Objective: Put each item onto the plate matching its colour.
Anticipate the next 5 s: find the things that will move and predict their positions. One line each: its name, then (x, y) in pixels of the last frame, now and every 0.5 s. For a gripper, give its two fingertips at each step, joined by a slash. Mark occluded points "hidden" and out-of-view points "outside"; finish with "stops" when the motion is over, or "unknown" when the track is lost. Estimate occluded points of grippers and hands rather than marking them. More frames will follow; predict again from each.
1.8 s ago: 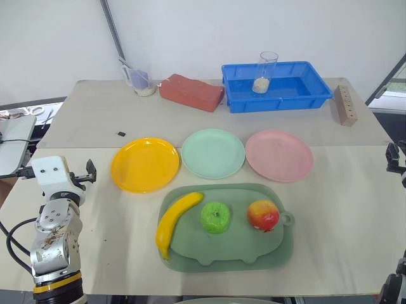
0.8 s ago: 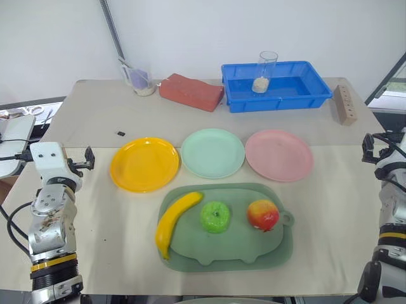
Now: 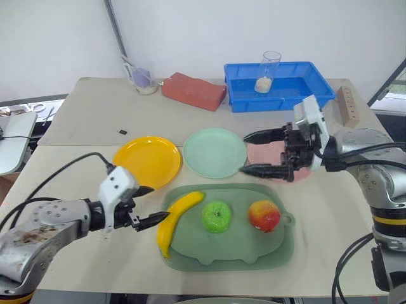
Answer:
yellow banana: (173, 220) (173, 220) (159, 190) (150, 168) (148, 162) stops
green apple: (216, 217) (216, 217) (216, 217) (216, 217) (216, 217) (219, 217) (221, 221) (242, 228) (254, 226) (263, 221) (261, 218)
red-yellow pomegranate: (264, 215) (264, 215) (266, 217) (266, 217) (266, 217) (266, 217) (266, 217) (280, 209) (289, 222) (296, 240) (293, 240)
left gripper: (154, 189)/(170, 213) (172, 193)/(186, 215) (160, 172)/(172, 185) (147, 151)/(159, 161) (166, 157)/(174, 182) (203, 180)/(202, 213) (221, 198)/(214, 230) (220, 215)/(217, 223) (220, 207)/(218, 222) (221, 191)/(218, 224) (209, 190)/(207, 225)
right gripper: (239, 169)/(243, 139) (216, 185)/(216, 148) (216, 184)/(217, 147) (210, 177)/(214, 142) (216, 185)/(220, 152) (241, 212)/(243, 177) (251, 224)/(255, 187) (250, 220)/(255, 184) (253, 219)/(259, 185) (258, 220)/(263, 187) (261, 222)/(264, 189)

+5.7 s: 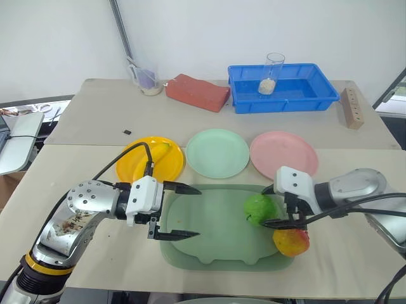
green apple: (261, 210) (246, 195) (219, 144) (221, 146) (202, 153) stops
red-yellow pomegranate: (291, 240) (289, 238) (288, 238) (288, 238) (288, 238) (288, 238) (289, 210) (289, 175) (291, 150) (288, 152) (286, 153)
left gripper: (202, 193)/(200, 234) (195, 173)/(200, 210) (169, 151)/(188, 172) (172, 155)/(190, 177) (211, 193)/(209, 234) (219, 209)/(211, 254) (216, 191)/(214, 231) (212, 167)/(217, 201) (208, 148)/(219, 177) (149, 136)/(170, 152) (75, 130)/(116, 132)
right gripper: (261, 224)/(261, 193) (245, 204)/(249, 179) (213, 146)/(223, 132) (219, 139)/(233, 123) (282, 217)/(281, 186) (294, 251)/(288, 216) (289, 221)/(289, 194) (283, 181)/(292, 162) (278, 149)/(295, 139) (301, 135)/(328, 128) (334, 131)/(374, 127)

